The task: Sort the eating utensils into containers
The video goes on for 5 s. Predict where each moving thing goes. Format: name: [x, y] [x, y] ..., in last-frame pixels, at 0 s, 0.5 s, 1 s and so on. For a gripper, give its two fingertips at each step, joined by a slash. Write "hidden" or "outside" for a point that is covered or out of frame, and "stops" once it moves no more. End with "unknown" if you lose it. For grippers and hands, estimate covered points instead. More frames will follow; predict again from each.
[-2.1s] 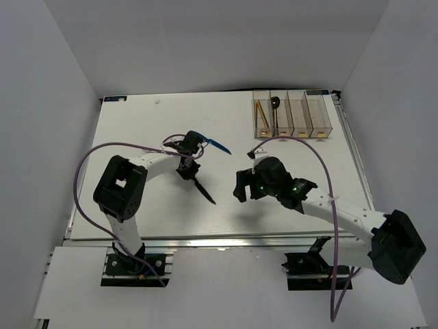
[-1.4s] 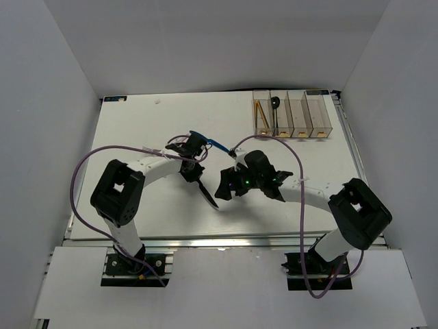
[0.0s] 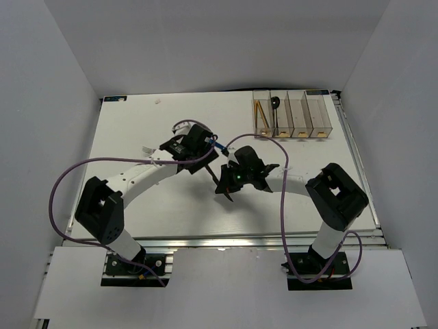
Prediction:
black knife: [216, 180] [265, 122] [295, 94] [298, 101] [300, 114] stops
blue knife: [211, 142] [211, 142] [211, 142] [211, 142] [211, 142] [211, 142] [211, 142] [211, 142] [211, 142] [212, 146] [228, 170]
robot's left gripper: [200, 166]/[214, 156] [157, 160]/[181, 155] [151, 175]/[176, 173] [153, 175]/[177, 174] [153, 175]/[177, 174] [157, 174]/[181, 172] [193, 137]/[213, 127] [192, 143]/[207, 132] [196, 141]/[207, 133] [206, 145]/[209, 143] [225, 174]/[235, 171]
robot's right gripper: [216, 191]/[216, 191] [264, 134]/[264, 134] [293, 105]/[293, 105] [295, 112]/[295, 112] [301, 114]/[303, 114] [292, 110]/[309, 114] [286, 140]/[306, 146] [276, 163]/[294, 167] [271, 165]/[288, 168] [268, 165]/[283, 167] [269, 164]/[284, 166]

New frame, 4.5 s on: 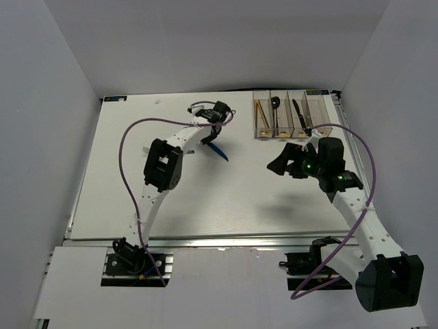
blue knife: [211, 145] [227, 168] [237, 183] [237, 183] [237, 184] [237, 184] [237, 184] [236, 186] [230, 186] [225, 189] [225, 193]
robot's left gripper: [203, 143]/[206, 141] [225, 171]/[231, 169] [218, 174]/[232, 170] [221, 170]/[229, 167] [222, 172]/[231, 168] [224, 177]/[237, 172] [225, 177]/[234, 174] [227, 177]/[229, 176] [222, 176]/[224, 175] [220, 179]/[222, 179] [220, 182]/[222, 181]
robot's right gripper: [268, 165]/[284, 167] [269, 164]/[284, 166] [272, 160]/[288, 162] [273, 160]/[289, 162] [273, 159]/[289, 162] [272, 159]/[288, 161] [271, 161]/[286, 163] [269, 163]/[284, 164] [264, 174]/[278, 177] [255, 183]/[267, 185] [253, 183]/[264, 184]

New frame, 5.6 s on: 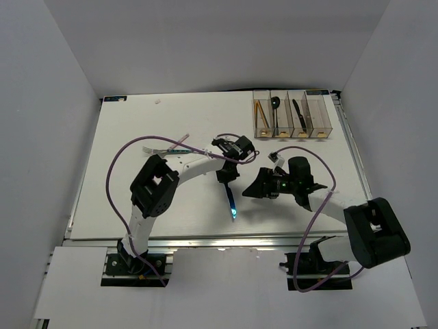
blue knife: [229, 195] [237, 190] [240, 190] [242, 176] [269, 129] [294, 109] [296, 109] [300, 114] hidden [302, 116] [302, 116]
robot's left gripper: [224, 181]/[227, 181] [232, 175]/[235, 175] [235, 174]/[237, 173] [215, 158]/[232, 154] [162, 176]/[181, 176] [161, 176]/[180, 176] [165, 177]/[185, 178] [167, 179]/[186, 180] [152, 167]/[174, 159] [168, 151]/[182, 140] [170, 160]/[181, 150]
robot's right gripper: [243, 193]/[252, 193] [234, 193]/[243, 194] [237, 193]/[237, 193] [239, 179]/[239, 179] [270, 133]/[270, 133] [294, 113]/[294, 113] [297, 115]/[297, 115] [300, 110]/[307, 111] [288, 106]/[308, 110] [256, 175]/[275, 177] [258, 178]/[278, 179]

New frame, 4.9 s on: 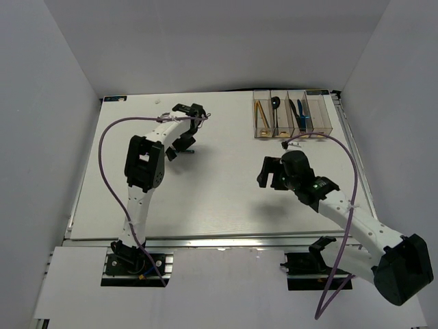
fork with teal handle: [168, 151] [168, 151] [168, 151] [174, 151] [216, 150] [241, 163] [248, 164] [280, 121] [322, 99] [316, 99] [317, 109]
robot's left gripper: [169, 160]/[182, 150] [169, 159]/[178, 151] [171, 157]/[173, 155] [170, 151]/[172, 149] [212, 148]/[215, 147] [241, 171]/[243, 172] [247, 170]/[249, 171] [204, 156]/[228, 160] [168, 177]/[192, 182] stops
robot's right gripper: [258, 178]/[278, 179] [259, 178]/[279, 178] [259, 180]/[279, 179] [253, 185]/[271, 183] [246, 168]/[260, 168] [245, 152]/[257, 156] [245, 154]/[245, 154] [285, 109]/[285, 109] [323, 91]/[323, 91] [316, 91]/[316, 91] [314, 93]/[324, 94]

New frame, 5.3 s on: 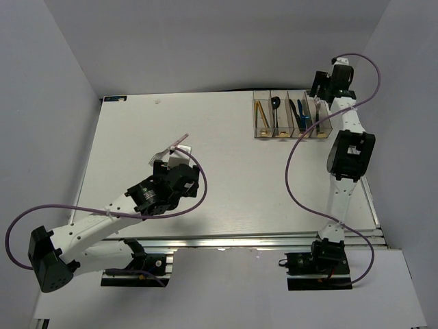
fork with pink handle: [168, 149] [168, 149] [168, 149] [173, 152] [207, 169] [244, 171] [255, 167] [281, 136] [320, 80] [317, 93] [320, 101]
robot's left gripper: [166, 177]/[191, 181] [163, 147]/[186, 148] [152, 146]/[171, 147] [171, 152]/[173, 152] [213, 176]/[213, 176] [251, 181]/[251, 181] [254, 181]/[257, 182] [196, 168]/[219, 173] [171, 179]/[194, 185] stops
robot's right gripper: [313, 91]/[330, 94] [286, 108]/[307, 110] [263, 161]/[281, 160] [264, 160]/[281, 158] [257, 167]/[270, 170] [254, 162]/[264, 169] [253, 165]/[253, 165] [301, 102]/[302, 103] [317, 70]/[319, 70] [317, 80]/[318, 79] [319, 92]/[320, 92]

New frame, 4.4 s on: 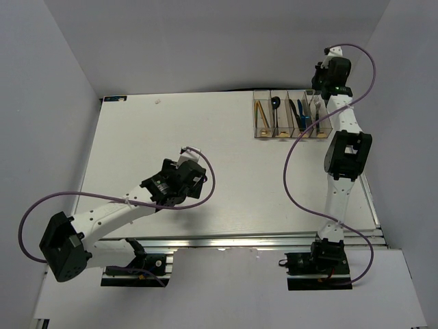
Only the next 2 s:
fork with pink handle: [315, 93] [322, 96] [316, 112] [314, 117] [314, 117]
robot's left gripper: [171, 179]/[194, 185] [171, 179]/[194, 185] [171, 179]/[194, 185] [121, 167]/[145, 157] [101, 167]/[124, 152]
robot's right gripper: [315, 80]/[316, 80] [320, 86]/[321, 86] [310, 92]/[329, 92] [325, 90]/[348, 93] [305, 139]/[328, 140]

